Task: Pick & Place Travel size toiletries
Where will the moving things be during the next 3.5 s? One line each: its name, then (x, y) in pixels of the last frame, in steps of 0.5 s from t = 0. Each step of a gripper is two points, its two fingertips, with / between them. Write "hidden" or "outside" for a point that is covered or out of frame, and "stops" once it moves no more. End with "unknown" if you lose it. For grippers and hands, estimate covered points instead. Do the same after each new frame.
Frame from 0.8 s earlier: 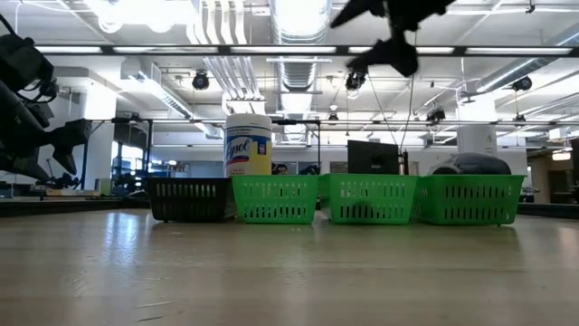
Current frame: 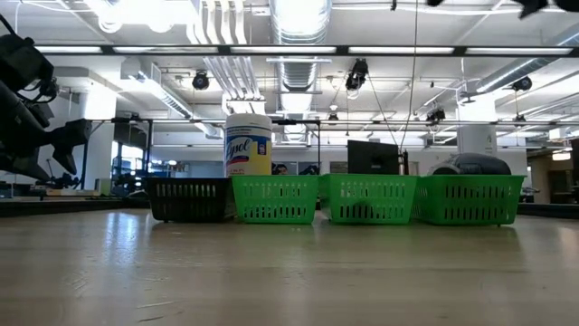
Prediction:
robot's right gripper: outside (473, 5)/(484, 7) (492, 75)/(509, 75) (494, 119)/(515, 120) (492, 121)/(518, 124) stops

